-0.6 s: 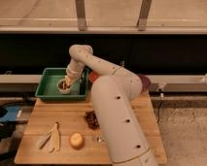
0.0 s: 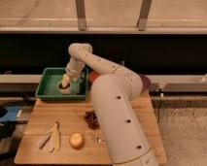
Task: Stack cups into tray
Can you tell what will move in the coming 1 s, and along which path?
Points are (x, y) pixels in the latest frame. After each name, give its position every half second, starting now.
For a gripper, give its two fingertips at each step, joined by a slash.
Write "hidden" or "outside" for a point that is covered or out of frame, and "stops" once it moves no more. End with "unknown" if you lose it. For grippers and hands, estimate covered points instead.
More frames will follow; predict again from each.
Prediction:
robot's right gripper: (65, 86)/(76, 80) (70, 77)/(81, 71) (80, 74)/(93, 68)

